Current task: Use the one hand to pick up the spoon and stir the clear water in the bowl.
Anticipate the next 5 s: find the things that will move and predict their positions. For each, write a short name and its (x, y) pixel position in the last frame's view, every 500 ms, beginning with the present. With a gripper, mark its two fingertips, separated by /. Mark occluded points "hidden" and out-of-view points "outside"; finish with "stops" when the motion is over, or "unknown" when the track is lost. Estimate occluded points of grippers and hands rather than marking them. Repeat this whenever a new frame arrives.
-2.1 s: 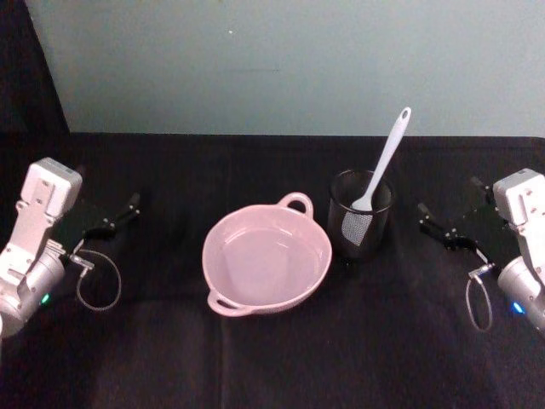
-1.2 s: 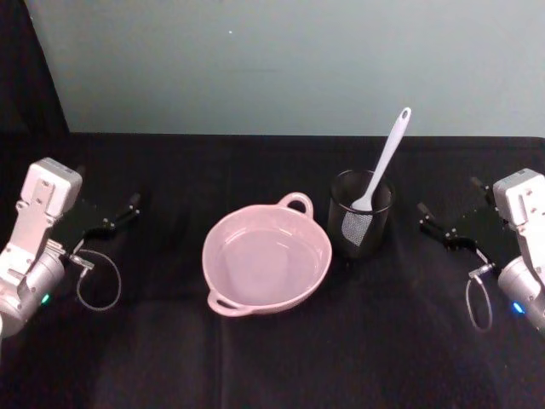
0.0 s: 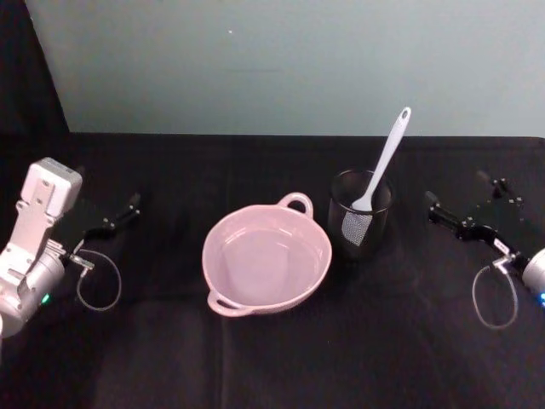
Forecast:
white silicone spatula: (376, 181) (376, 181) (376, 181) (376, 181) (376, 181) (376, 181) (376, 181) (375, 180) (375, 179) (380, 170) (372, 138)
robot's right gripper: (427, 198)/(474, 178) (424, 178)/(462, 174) (402, 155)/(436, 156) (378, 135)/(413, 138) (371, 128)/(406, 132) (368, 128)/(402, 131) (370, 128)/(399, 131) (379, 129)/(391, 130) (384, 130)/(389, 131) (390, 118)/(395, 118) (384, 80)/(390, 79)

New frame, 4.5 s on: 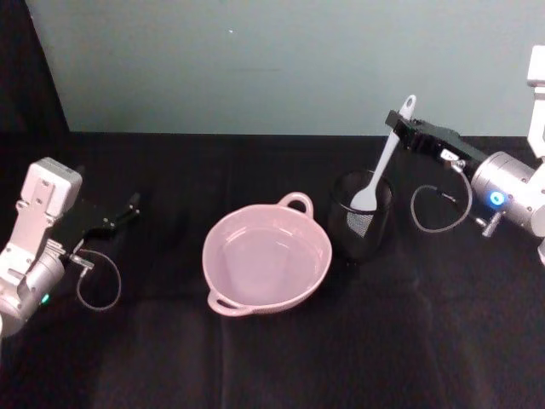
white silicone spatula: (380, 170) (372, 138) (364, 105) (324, 127) (278, 164) (262, 192) (259, 199) (258, 203) (249, 213) (240, 210) (249, 188)
robot's right gripper: (390, 118)/(395, 118) (384, 80)/(390, 79) (368, 43)/(374, 41) (316, 59)/(321, 55) (263, 117)/(268, 113) (246, 151)/(250, 146) (244, 155)/(249, 150) (248, 158)/(252, 153) (233, 175)/(237, 170) (214, 172)/(218, 167) (231, 147)/(235, 142)

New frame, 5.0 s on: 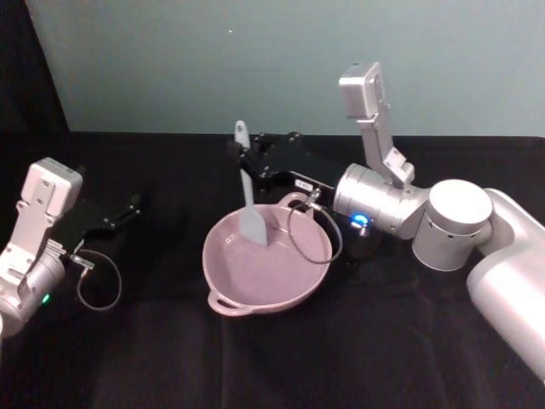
white silicone spatula: (249, 188) (243, 210) (237, 231) (240, 212) (250, 187) (262, 197) (240, 218) (230, 204) (250, 186) (265, 204) (248, 205)
robot's right gripper: (231, 147)/(235, 142) (259, 155)/(263, 150) (224, 193)/(227, 187) (202, 168)/(207, 163) (230, 141)/(235, 136) (247, 159)/(252, 154) (215, 182)/(219, 176) (202, 161)/(206, 156) (229, 139)/(234, 134) (244, 165)/(249, 159) (207, 180)/(211, 173)

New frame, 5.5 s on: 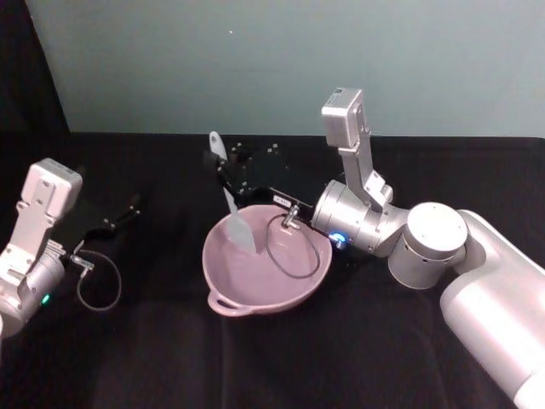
white silicone spatula: (230, 199) (256, 189) (257, 218) (230, 219) (233, 192) (258, 189) (253, 214) (228, 217) (233, 200) (253, 210) (264, 218)
robot's right gripper: (206, 156)/(211, 151) (238, 148)/(243, 142) (233, 177)/(238, 171) (202, 179)/(206, 173) (210, 147)/(215, 142) (242, 144)/(247, 138) (229, 178)/(233, 172) (197, 177)/(202, 171) (211, 151)/(216, 146) (246, 147)/(251, 141) (240, 186)/(244, 181)

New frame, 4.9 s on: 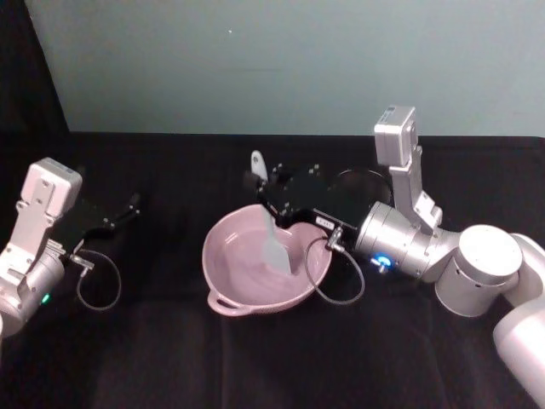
white silicone spatula: (268, 218) (249, 216) (239, 213) (263, 204) (271, 200) (285, 160) (327, 130) (370, 117) (382, 127) (378, 148) (374, 168)
robot's right gripper: (246, 180)/(250, 174) (210, 189)/(214, 183) (211, 168)/(216, 162) (242, 166)/(247, 161) (248, 154)/(252, 149) (269, 105)/(275, 101) (334, 61)/(339, 59) (387, 50)/(392, 51) (406, 69)/(411, 70) (400, 99)/(404, 101) (390, 118)/(395, 119)

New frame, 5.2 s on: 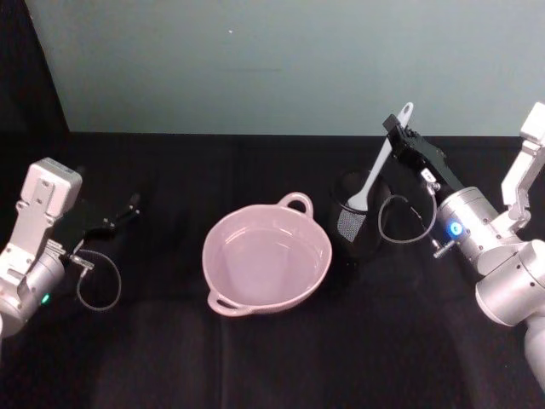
robot's right gripper: (389, 122)/(393, 123) (391, 124)/(396, 126) (390, 128)/(395, 129) (388, 129)/(394, 130) (380, 125)/(400, 130) (374, 124)/(407, 132) (376, 127)/(412, 131) (411, 139)/(453, 137) (445, 140)/(495, 134) (446, 156)/(497, 149) (441, 159)/(491, 153)

